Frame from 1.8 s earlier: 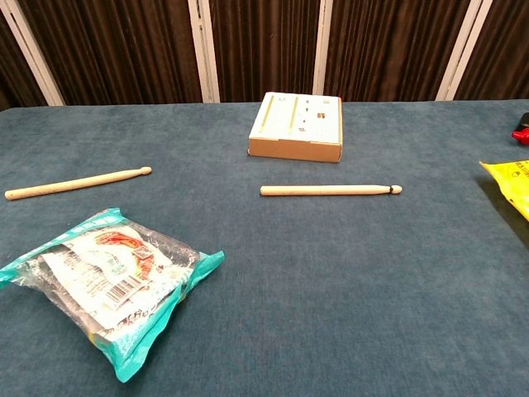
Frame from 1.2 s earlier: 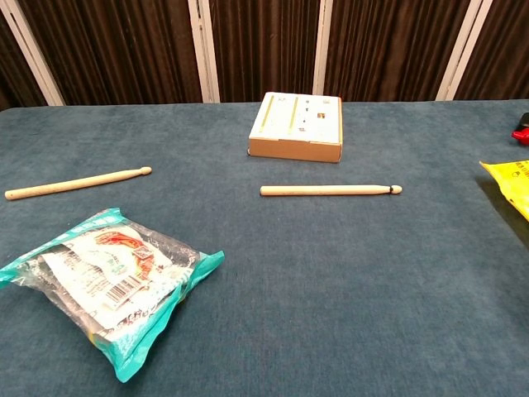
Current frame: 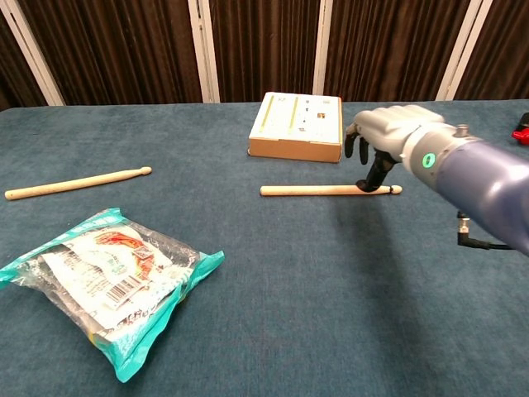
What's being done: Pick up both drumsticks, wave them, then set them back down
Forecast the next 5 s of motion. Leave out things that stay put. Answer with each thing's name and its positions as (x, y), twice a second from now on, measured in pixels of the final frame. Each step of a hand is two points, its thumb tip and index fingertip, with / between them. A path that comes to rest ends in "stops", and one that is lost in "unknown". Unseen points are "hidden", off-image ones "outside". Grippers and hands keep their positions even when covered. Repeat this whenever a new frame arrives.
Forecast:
wooden drumstick with black band: (331, 190) (331, 190) (331, 191) (331, 192) (331, 193) (330, 193) (323, 191) (303, 173) (284, 115) (317, 52) (386, 16)
right robot hand: (359, 184)/(348, 156) (340, 189)/(334, 167) (339, 198)/(333, 177) (339, 204)/(332, 184) (337, 204)/(331, 186) (334, 203)/(329, 187) (326, 201)/(323, 185) (306, 183)/(305, 166) (288, 128)/(289, 107) (311, 60)/(312, 42) (352, 10)/(354, 0)

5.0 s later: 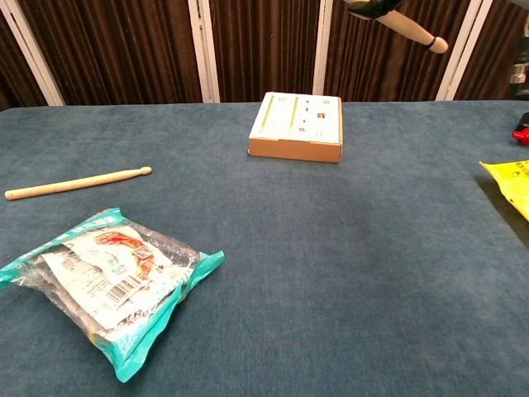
wooden drumstick with black band: (384, 16) (415, 15) (428, 15) (420, 17) (427, 17) (431, 17) (434, 17) (438, 17) (447, 16) stops
plain wooden drumstick: (79, 184) (79, 184) (79, 184) (79, 184) (78, 185) (77, 190) (79, 195) (79, 194) (81, 197) (81, 198) (76, 200)
left robot hand: outside (18, 164)/(19, 149) (40, 184)/(36, 168) (51, 194)/(45, 179) (66, 197)/(57, 183) (73, 200)/(62, 186) (77, 203)/(65, 190) (77, 206)/(67, 190) (84, 206)/(72, 191) stops
right robot hand: (350, 10)/(351, 0) (384, 9)/(386, 0) (403, 14)/(407, 0) (405, 22)/(411, 0) (411, 22)/(417, 0) (417, 23)/(423, 0) (420, 22)/(426, 0) (424, 22)/(430, 0) (429, 19)/(435, 0) (430, 20)/(436, 0) (431, 24)/(438, 0)

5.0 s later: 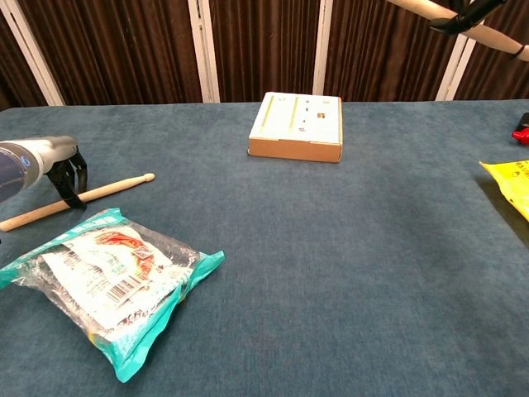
wooden drumstick with black band: (448, 18) (451, 18) (453, 18) (453, 16) (484, 15) (512, 3) hidden hidden hidden hidden hidden
plain wooden drumstick: (76, 200) (76, 200) (78, 202) (75, 179) (79, 114) (87, 26) (100, 12) (137, 14) (184, 22) (179, 14) (189, 18)
left robot hand: (83, 207)/(73, 193) (84, 208)/(74, 193) (86, 208)/(74, 194) (84, 186)/(70, 172) (83, 125)/(64, 110) (93, 38)/(71, 25) (116, 3)/(95, 0) outside (206, 14)/(186, 0) (203, 1)/(184, 0) (216, 7)/(196, 0)
right robot hand: (431, 24)/(438, 0) (434, 24)/(441, 0) (437, 25)/(444, 0) (435, 21)/(441, 0) (437, 5)/(445, 0) outside outside outside outside outside outside

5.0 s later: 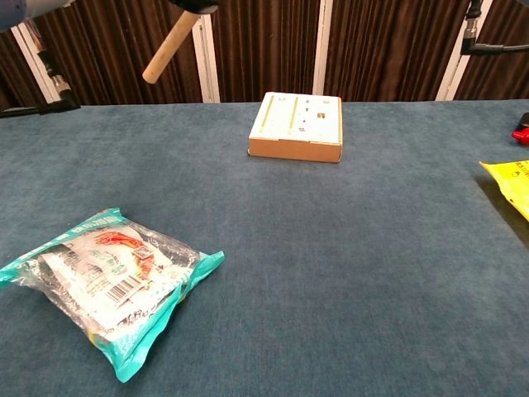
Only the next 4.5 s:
wooden drumstick with black band: hidden (379, 4) (394, 6) (399, 24) (374, 79) (340, 144) (321, 175) (316, 182) (316, 186) (317, 187)
plain wooden drumstick: (189, 18) (199, 21) (135, 33) (70, 65) (55, 120) (74, 155) (76, 171) (78, 180) stops
left robot hand: (216, 7)/(196, 0) (223, 10)/(204, 0) (145, 39)/(123, 25) (67, 81)/(44, 65) (53, 132)/(33, 116) (74, 163)/(59, 148) (74, 174)/(65, 160) (73, 169)/(88, 130) outside outside
right robot hand: outside outside outside (386, 31)/(389, 15) (375, 90)/(376, 69) (340, 154)/(338, 136) (323, 183)/(317, 168) (339, 159)/(318, 103) (436, 129)/(416, 39) outside

